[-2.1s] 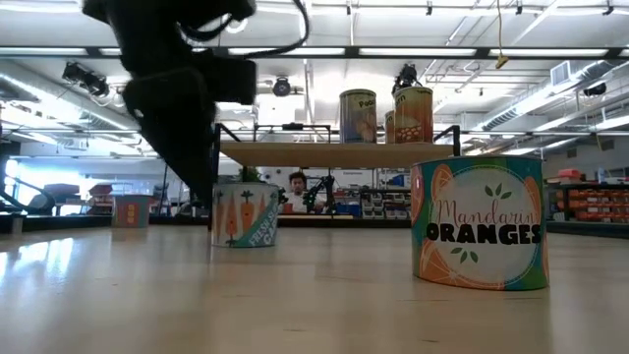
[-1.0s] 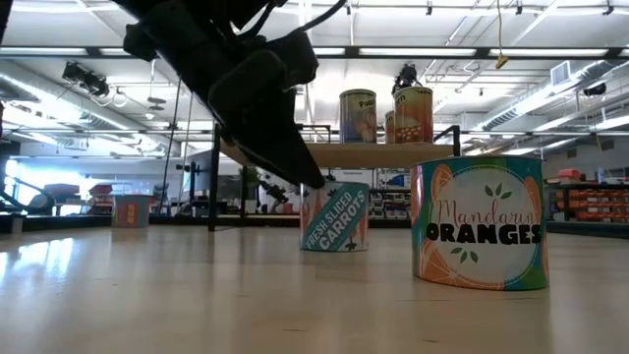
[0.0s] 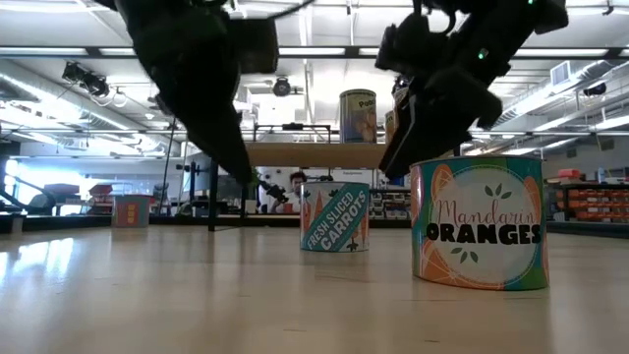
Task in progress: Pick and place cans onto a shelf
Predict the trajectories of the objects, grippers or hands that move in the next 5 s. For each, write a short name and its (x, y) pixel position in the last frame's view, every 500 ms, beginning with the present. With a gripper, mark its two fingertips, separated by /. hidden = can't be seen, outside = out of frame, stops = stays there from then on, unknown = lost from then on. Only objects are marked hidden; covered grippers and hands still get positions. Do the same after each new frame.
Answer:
sliced carrots can: (334, 216) (334, 216) (293, 216) (278, 216) (294, 132) (300, 97) (302, 117) (309, 140) stops
robot's left gripper: (251, 187)/(253, 178) (257, 210)/(256, 210) (265, 207)/(259, 209) (289, 222)/(290, 226) (300, 158)/(312, 146) (299, 93)/(313, 86) (295, 123)/(310, 118) (308, 141)/(323, 136) (305, 141)/(322, 138) (300, 101)/(316, 95) (292, 11)/outside
robot's right gripper: (389, 178)/(382, 170) (390, 207)/(381, 194) (337, 205)/(340, 194) (331, 172)/(342, 171) (419, 39)/(416, 72) (399, 7)/(404, 37) (383, 36)/(397, 61) (382, 42)/(398, 67) (382, 44)/(398, 68) (387, 43)/(397, 65) (454, 43)/(435, 75)

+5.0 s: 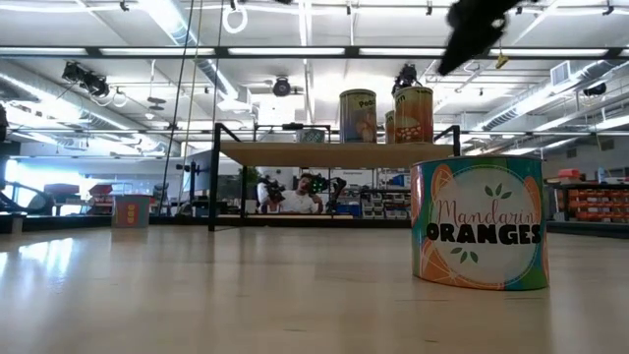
mandarin oranges can: (480, 223) (480, 223) (417, 221) (291, 216) (291, 216) (293, 216) (301, 216) (301, 150) (301, 85) (305, 111) (308, 132)
robot's left gripper: (292, 11)/outside (220, 11)/outside (128, 92)/(78, 10) (142, 158)/(116, 129) (210, 205)/(200, 201) (281, 219)/(277, 218) (314, 224)/(325, 220) (324, 188)/(337, 173) (305, 90)/(320, 80) (309, 131)/(326, 125) (309, 133)/(327, 125)
robot's right gripper: (454, 43)/(435, 75) outside (487, 232)/(469, 227) (338, 145)/(356, 165) (408, 69)/(430, 110) (424, 65)/(447, 112) (434, 63)/(455, 111) (429, 47)/(450, 94) (408, 32)/(425, 68) (402, 33)/(416, 63) (401, 38)/(414, 67)

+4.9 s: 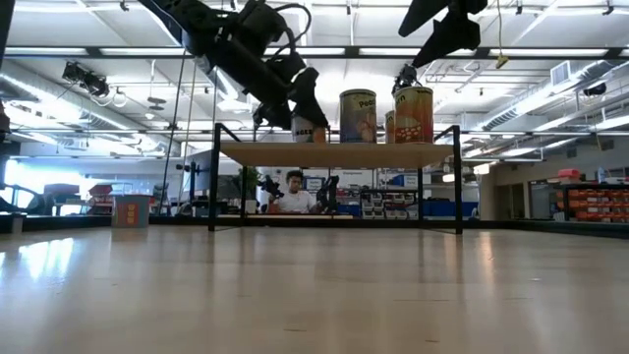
robot's left gripper: (309, 134)/(327, 127) (307, 133)/(325, 125) (308, 132)/(324, 125) (308, 128)/(328, 119) (298, 88)/(316, 78) (275, 125)/(287, 122) (280, 122)/(291, 119) (216, 76)/(228, 72) (141, 159)/(174, 156) (120, 195)/(158, 194) (109, 200)/(148, 198)
robot's right gripper: (401, 38)/(414, 67) (401, 38)/(415, 67) (401, 38)/(415, 67) (401, 38)/(415, 67) (401, 38)/(415, 68) (402, 36)/(416, 67) (402, 36)/(416, 67) (402, 35)/(415, 67) (403, 33)/(415, 65) (399, 49)/(408, 72) (393, 65)/(399, 79)

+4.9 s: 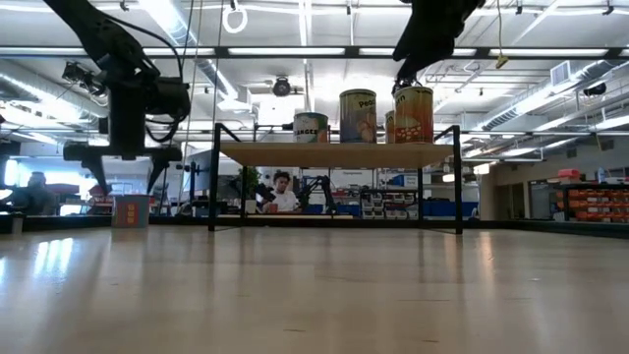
teal and pink can: (131, 211) (136, 211) (130, 211) (180, 170) (230, 129) (261, 109) (265, 119) (268, 130) (270, 138) stops
robot's left gripper: (110, 198)/(150, 196) (120, 207)/(157, 203) (115, 210)/(152, 208) (142, 180)/(172, 179) (234, 91)/(254, 83) (254, 120)/(272, 116) (257, 133)/(276, 131) (257, 133)/(278, 131) (258, 136)/(280, 133) (255, 136)/(280, 133) (255, 116)/(280, 109)
robot's right gripper: (394, 61)/(399, 77) (388, 69)/(395, 82) (381, 72)/(389, 86) (407, 67)/(411, 80) (429, 35)/(431, 54) (435, 19)/(440, 49) (438, 15)/(441, 48) (438, 15)/(441, 48) (438, 14)/(442, 48) (438, 12)/(443, 48) (440, 9)/(445, 47)

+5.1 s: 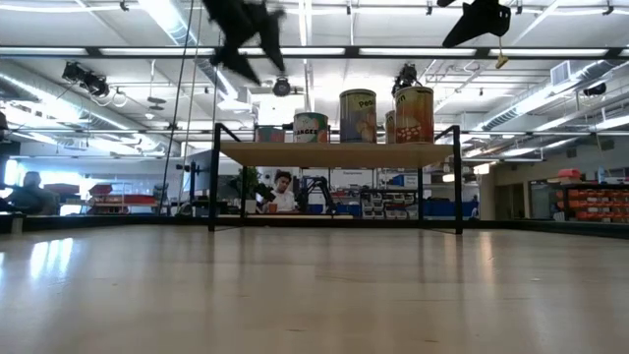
green peas can: hidden hidden hidden hidden hidden hidden hidden hidden hidden (129, 52) (188, 81)
robot's left gripper: (260, 97)/(283, 85) (165, 4)/outside outside outside outside outside outside outside outside (172, 51)/(194, 33) (221, 89)/(245, 82)
robot's right gripper: (440, 9)/(445, 47) (432, 1)/(436, 40) outside outside outside outside outside outside outside outside outside/(366, 37)

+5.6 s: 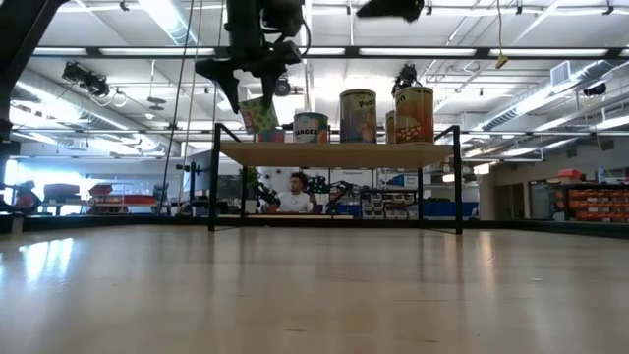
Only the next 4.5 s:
green peas can: (258, 115) (260, 120) (256, 126) stops
robot's left gripper: (238, 118)/(266, 113) (242, 121)/(273, 116) (239, 123)/(272, 119) (240, 121)/(272, 115) (255, 73)/(282, 61) outside outside outside outside outside
robot's right gripper: outside/(357, 25) outside outside outside outside outside outside outside outside outside

